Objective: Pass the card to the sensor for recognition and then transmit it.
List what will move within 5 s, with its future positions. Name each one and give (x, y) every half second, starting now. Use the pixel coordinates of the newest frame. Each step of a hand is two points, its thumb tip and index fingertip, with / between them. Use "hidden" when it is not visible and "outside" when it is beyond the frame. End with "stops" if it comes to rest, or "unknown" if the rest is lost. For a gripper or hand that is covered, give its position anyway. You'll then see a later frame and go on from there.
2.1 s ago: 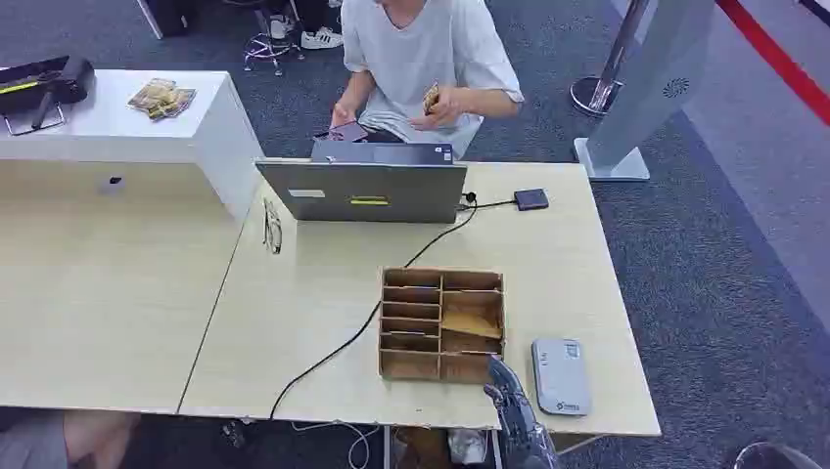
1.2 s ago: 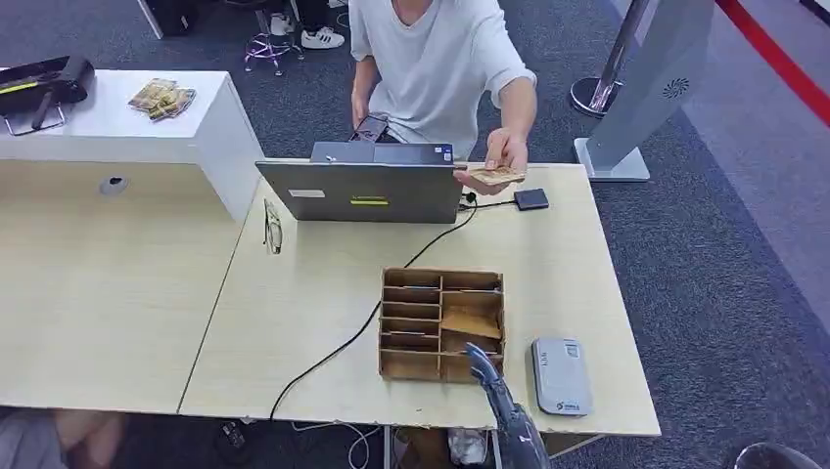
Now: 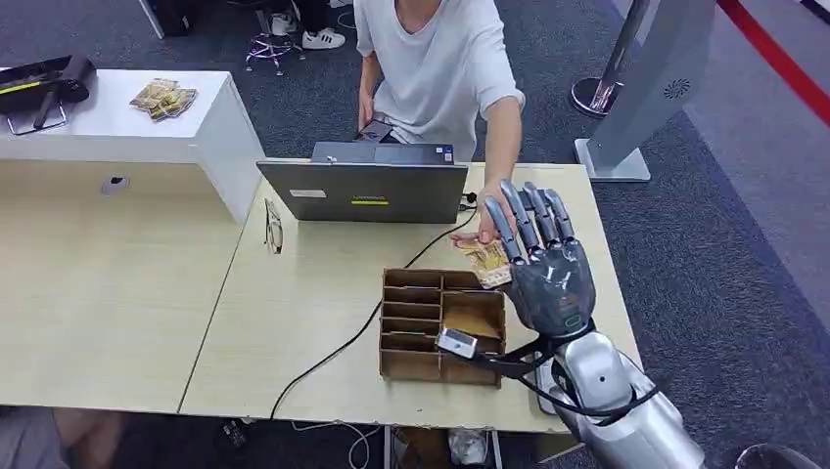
gold printed card: (488, 262) (489, 257) (488, 256) (488, 255) (490, 249) (493, 244) (477, 266) (463, 298) (459, 368) (454, 395) (461, 404)
robot hand: (488, 280)/(488, 200) (488, 280)/(486, 201) (489, 276)/(483, 201) (490, 272)/(480, 201) (492, 263)/(482, 219) (493, 254)/(484, 237) (486, 275)/(479, 260) (481, 304)/(474, 292) (478, 369)/(469, 360) (474, 397)/(464, 383) (481, 406)/(472, 392)
human hand on the right: (484, 238)/(453, 237) (485, 234)/(455, 234) (485, 234)/(455, 234) (485, 233)/(454, 233) (497, 216)/(475, 224) (508, 198)/(495, 215) (446, 150)/(436, 172) (396, 114)/(388, 138) (390, 127)/(388, 141) stops

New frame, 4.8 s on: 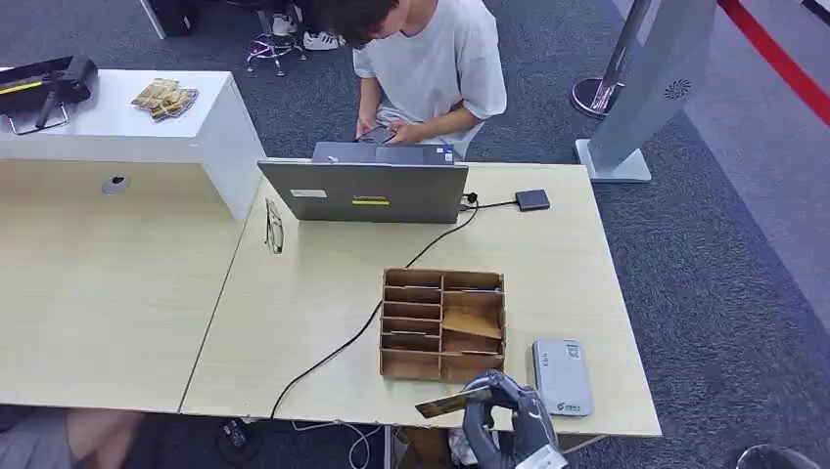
gold printed card: (454, 403) (472, 405) (488, 404) (505, 397) (528, 387) (553, 387) (574, 394) (592, 393) (595, 382) (580, 376) (572, 363)
robot hand: (475, 404)/(464, 391) (491, 407)/(484, 392) (505, 407)/(502, 392) (519, 400)/(521, 386) (543, 392)/(547, 379) (567, 392)/(572, 379) (586, 398)/(592, 386) (603, 397)/(610, 385) (605, 387)/(611, 375) (590, 379)/(596, 367) (581, 368)/(586, 355)

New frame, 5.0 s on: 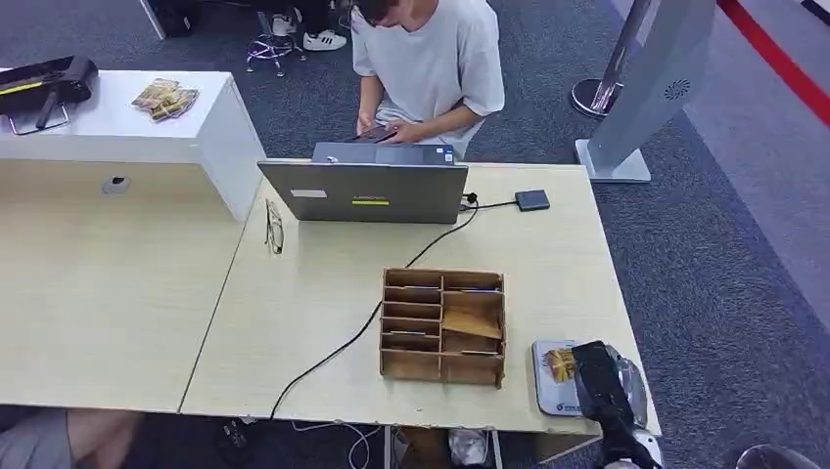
gold printed card: (572, 363) (571, 356) (568, 352) (562, 352) (561, 349) (562, 344) (563, 338) (575, 336) (572, 331) (556, 323) (535, 311)
robot hand: (581, 368)/(586, 355) (577, 360)/(583, 346) (573, 355)/(580, 340) (568, 354)/(576, 341) (569, 353)/(576, 339) (573, 349)/(577, 335) (576, 345)/(579, 330) (591, 345)/(592, 329) (589, 340)/(588, 324) (575, 332)/(571, 315) (555, 318)/(550, 301)

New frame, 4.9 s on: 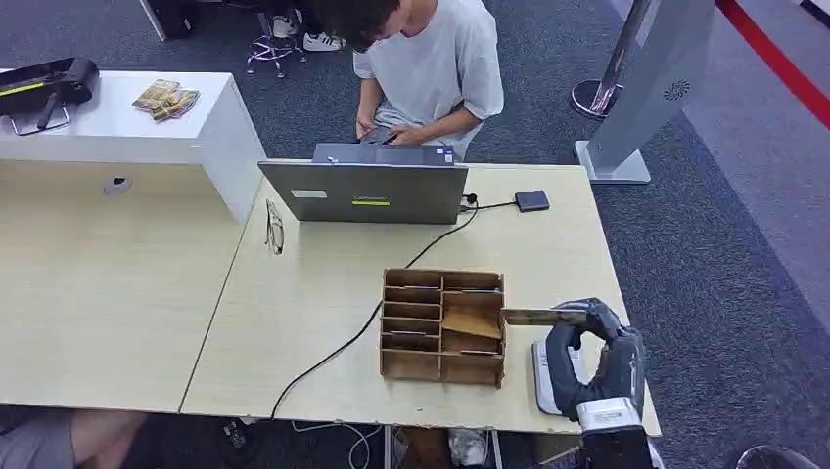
gold printed card: (543, 317) (504, 284) (463, 260) (453, 245) (446, 238) (444, 232) (454, 226) (487, 214) (498, 162) (448, 106) (412, 123)
robot hand: (563, 325)/(558, 308) (524, 289)/(520, 271) (481, 262)/(477, 246) (470, 247)/(467, 232) (463, 240)/(462, 223) (458, 234)/(460, 216) (462, 229)/(465, 205) (464, 242)/(493, 186) (496, 306)/(539, 196) (538, 379)/(557, 241) (506, 415)/(550, 274)
human hand on the right: (392, 131)/(390, 143) (426, 95)/(415, 110) (457, 79)/(432, 101) (476, 126)/(475, 177) (457, 180)/(455, 233) (443, 214)/(426, 261) (452, 218)/(426, 255) (480, 205)/(464, 228) (492, 150)/(480, 165) (448, 98)/(437, 110) (417, 115)/(406, 131)

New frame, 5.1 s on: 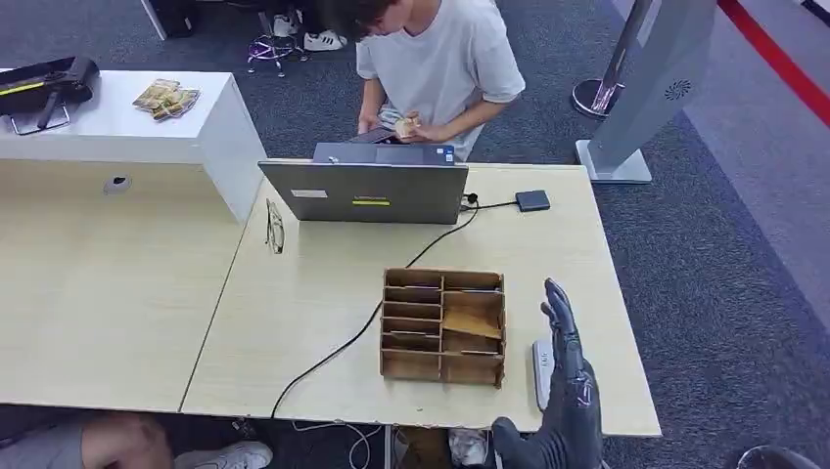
gold printed card: (405, 127) (406, 128) (407, 130) (407, 131) (408, 131) (408, 131) (409, 131) (409, 131) (416, 118) (429, 96) (444, 139)
black smartphone: (372, 136) (374, 136) (375, 136) (375, 136) (374, 135) (372, 135) (371, 135) (372, 135) (362, 132) (345, 128) (303, 119)
robot hand: (499, 422)/(549, 281) (479, 400)/(528, 283) (459, 379)/(507, 284) (450, 360)/(492, 281) (458, 348)/(487, 270) (465, 335)/(482, 260) (474, 332)/(486, 256) (476, 324)/(483, 248) (477, 316)/(479, 241) (479, 311)/(477, 237) (480, 307)/(476, 241)
human hand on the left: (376, 124)/(362, 136) (373, 126)/(360, 136) (369, 127)/(359, 135) (369, 127)/(359, 135) (373, 125)/(360, 135) (377, 122)/(362, 135) (379, 123)/(362, 135) (376, 125)/(362, 135) (360, 124)/(358, 135) (338, 119)/(353, 136) (292, 106)/(315, 128)
human hand on the right: (411, 118)/(399, 135) (412, 119)/(401, 135) (412, 120)/(402, 136) (412, 120)/(404, 136) (412, 120)/(404, 136) (412, 119)/(405, 136) (412, 119)/(405, 136) (413, 119)/(404, 136) (419, 108)/(408, 121) (427, 88)/(415, 95) (445, 123)/(438, 152)

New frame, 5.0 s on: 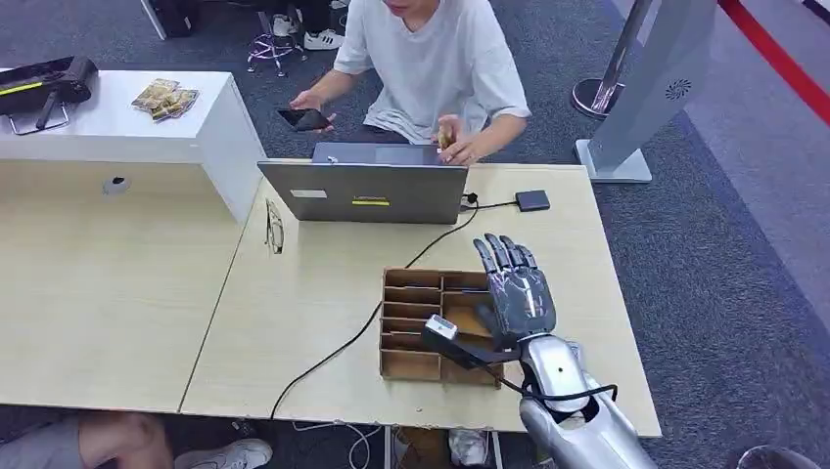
gold printed card: (444, 139) (392, 148) (399, 149) (404, 151) (407, 152) (409, 155) (412, 157) (413, 157) (458, 175) (514, 199) (475, 237)
gold printed card: (479, 290) (479, 290) (479, 290) (479, 290) (479, 290) (479, 290) (479, 290) (474, 280) (467, 273) (459, 268) (455, 266)
black smartphone: (303, 119) (288, 146) (278, 168) stops
robot hand: (480, 307)/(476, 241) (480, 306)/(475, 247) (479, 302)/(473, 260) (479, 298)/(476, 269) (479, 296)/(478, 274) (480, 295)/(479, 277) (480, 294)/(479, 277) (475, 286)/(472, 270) (469, 282)/(468, 267) (463, 279)/(464, 266) (459, 280)/(460, 267)
human hand on the left: (292, 106)/(315, 128) (263, 130)/(270, 146) (266, 139)/(271, 152) (319, 150)/(314, 156) (358, 68)/(350, 63) (370, 10)/(364, 0) (368, 5)/(360, 0) (367, 4)/(359, 0) (363, 49)/(352, 49) (358, 107)/(343, 111) (354, 126)/(339, 132)
human hand on the right: (445, 123)/(438, 152) (389, 132)/(392, 159) (393, 133)/(401, 159) (398, 134)/(405, 160) (400, 136)/(410, 161) (403, 140)/(413, 162) (406, 142)/(415, 162) (407, 144)/(416, 162) (457, 159)/(445, 180) (519, 178)/(482, 202) (487, 220)/(461, 246)

